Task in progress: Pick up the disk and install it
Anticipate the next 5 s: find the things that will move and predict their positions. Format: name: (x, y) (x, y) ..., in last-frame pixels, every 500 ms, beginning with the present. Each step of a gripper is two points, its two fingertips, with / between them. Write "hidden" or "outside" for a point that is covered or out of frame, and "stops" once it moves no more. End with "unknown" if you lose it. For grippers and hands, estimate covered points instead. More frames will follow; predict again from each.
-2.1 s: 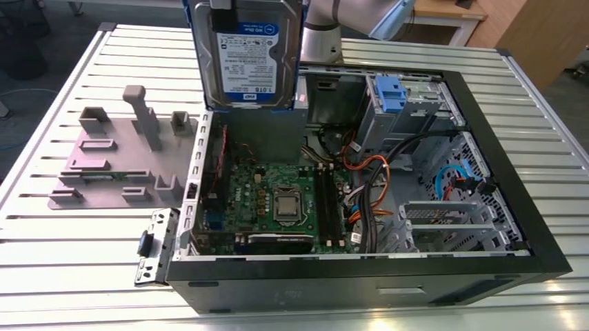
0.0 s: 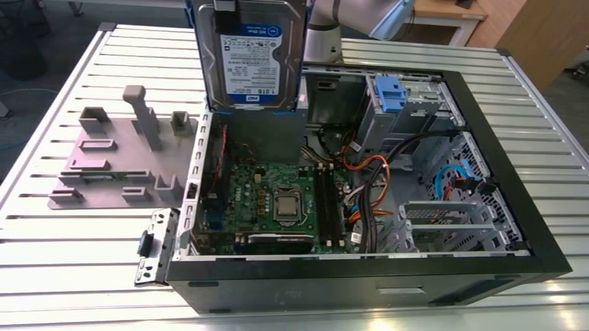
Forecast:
hard disk in blue caddy: (251, 52) (257, 54) (264, 56) (270, 58) (276, 60) (278, 60) (279, 60) (281, 60) stops
gripper: (231, 16)/(230, 31) (232, 16)/(231, 31) (233, 16)/(232, 32) (234, 16)/(233, 32) (250, 22)/(249, 38) (257, 25)/(257, 41) (259, 26)/(259, 41) (261, 26)/(261, 41) (263, 26)/(263, 42) stops

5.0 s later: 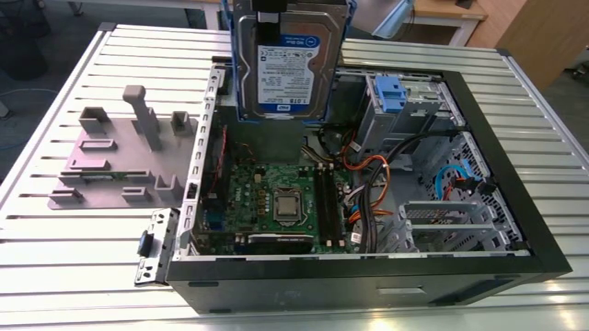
hard disk in blue caddy: (285, 61) (287, 61) (288, 61) (290, 61) (291, 61) (292, 61) (293, 62) (295, 62) stops
gripper: (267, 26)/(267, 42) (269, 27)/(269, 42) (270, 27)/(271, 42) (272, 27)/(272, 42) (273, 27)/(274, 43) (274, 27)/(275, 43) (275, 27)/(276, 43) stops

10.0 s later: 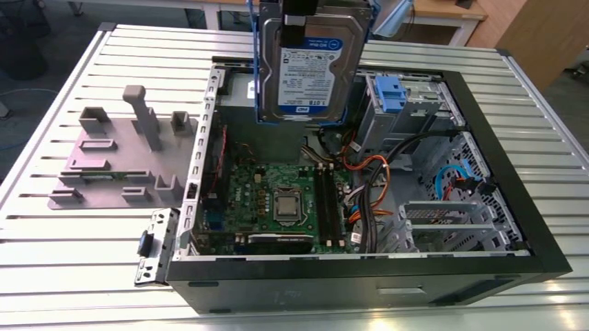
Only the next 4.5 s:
gripper: (289, 29)/(291, 44) (290, 29)/(292, 45) (292, 29)/(293, 45) (293, 29)/(295, 45) (294, 30)/(296, 45) (296, 30)/(298, 45) (297, 30)/(299, 45) stops

